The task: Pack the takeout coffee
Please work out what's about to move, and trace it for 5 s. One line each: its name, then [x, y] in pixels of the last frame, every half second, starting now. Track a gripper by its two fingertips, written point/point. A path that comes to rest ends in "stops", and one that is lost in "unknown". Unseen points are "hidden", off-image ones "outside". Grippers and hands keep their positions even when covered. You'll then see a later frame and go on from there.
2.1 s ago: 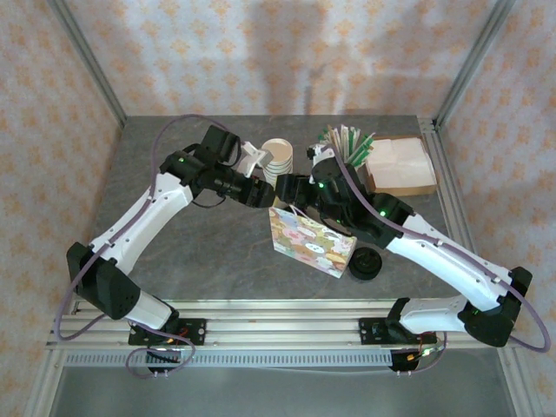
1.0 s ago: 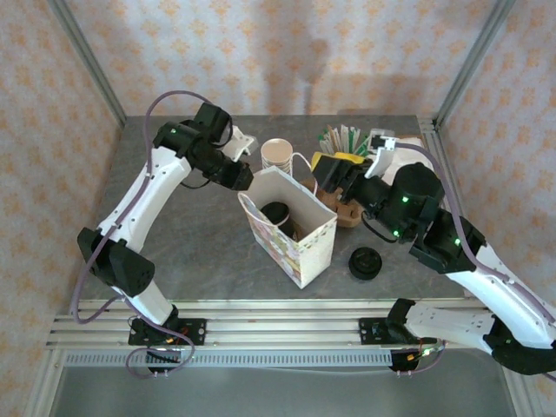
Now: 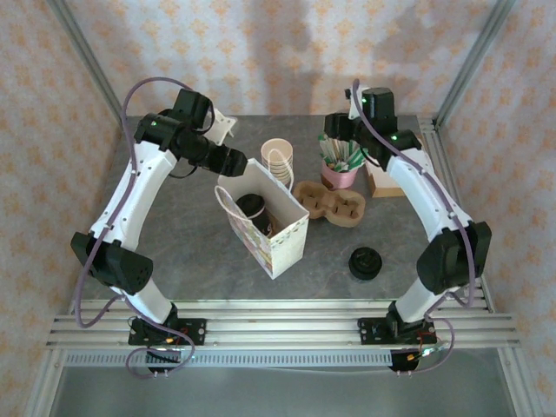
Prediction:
brown wrapped straw: [334, 152] [334, 152] [334, 152] [334, 152] [339, 148] [350, 141] [359, 131] [334, 154] [300, 187] [285, 199] [270, 212]
robot's left gripper: [225, 163]/[243, 168] [207, 150]/[232, 155] [203, 160]/[228, 165] [228, 176]/[245, 187] [227, 178]/[243, 190] [227, 178]/[243, 190] [226, 178]/[242, 190] [224, 177]/[241, 190] [220, 170]/[238, 182] stops
robot's right gripper: [329, 121]/[346, 120] [325, 123]/[339, 120] [323, 132]/[330, 130] [328, 129]/[328, 129] [339, 118]/[339, 118] [360, 105]/[360, 105] [391, 91]/[391, 91] [372, 121]/[372, 121] [302, 163]/[302, 163] [269, 177]/[269, 177] [260, 183]/[276, 173]

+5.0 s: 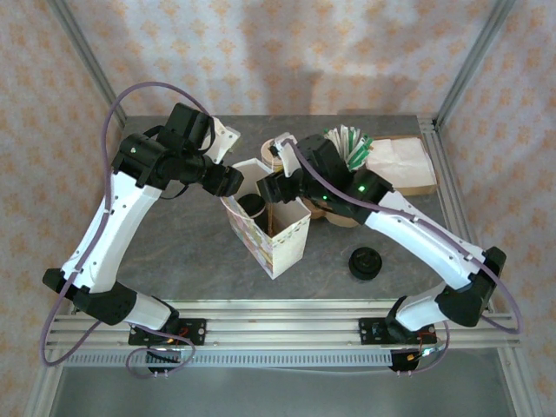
white paper napkin: [400, 162] [400, 162] [400, 162] [400, 162] [400, 162] [400, 162] [399, 161] [401, 155] [406, 146] [401, 127] [367, 119]
robot's left gripper: [219, 170]/[237, 181] [219, 170]/[238, 181] [219, 170]/[238, 181] [220, 174]/[238, 186] [220, 174]/[238, 185] [220, 173]/[238, 185] [215, 169]/[235, 180] [211, 165]/[232, 175] [208, 161]/[229, 168] [202, 157]/[222, 161] [205, 159]/[225, 161]
robot's right gripper: [260, 182]/[276, 172] [352, 121]/[367, 119] [401, 130]/[410, 135] [394, 147]/[402, 151] [395, 161]/[402, 164] [398, 165]/[398, 165] [399, 161]/[399, 161] [407, 145]/[407, 145] [419, 123]/[419, 123] [400, 108]/[400, 108] [377, 89]/[377, 89]

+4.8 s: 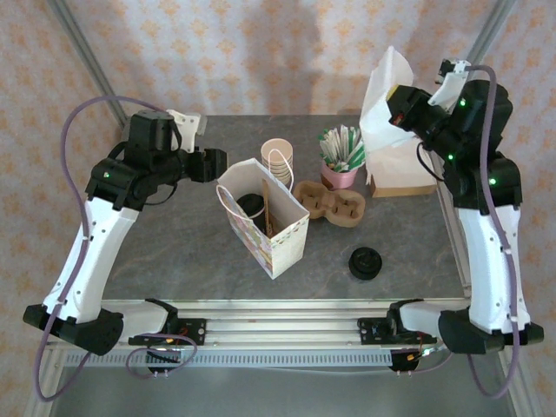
white paper napkin: [388, 109] [328, 131] [278, 155] [266, 182] [262, 195] [263, 200] [266, 204] [264, 202] stops
robot's left gripper: [205, 156]/[225, 158] [205, 162]/[224, 163] [200, 165]/[220, 166] [201, 165]/[220, 166] [199, 165]/[219, 165] [198, 164]/[218, 165] [197, 164]/[217, 165] [196, 164]/[216, 165] [195, 164]/[217, 165] [169, 163]/[205, 166] [114, 189]/[148, 171]
robot's right gripper: [392, 91]/[392, 91] [342, 92]/[342, 92] [277, 122]/[277, 122] [260, 154]/[260, 154] [248, 194]/[248, 194] [263, 197]/[263, 197] [270, 206]/[270, 206] [270, 211]/[271, 210] [256, 193]/[270, 184] [329, 164]/[363, 154] [398, 166]/[435, 178]

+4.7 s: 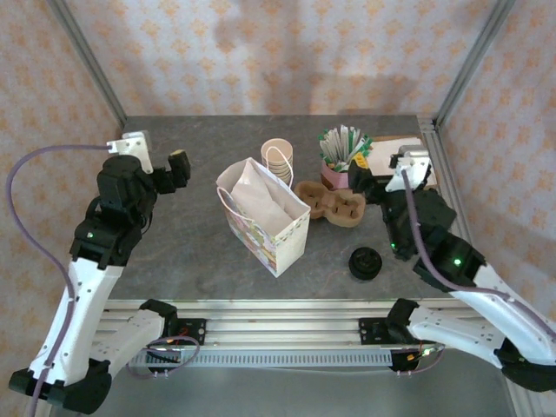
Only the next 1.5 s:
robot's left gripper: [138, 159]/[179, 153] [126, 207]/[157, 189] [137, 211]/[168, 199] [155, 204]/[185, 196]
robot's right gripper: [359, 154]/[400, 153] [402, 194]/[434, 208] [394, 197]/[424, 210] [385, 193]/[413, 203]

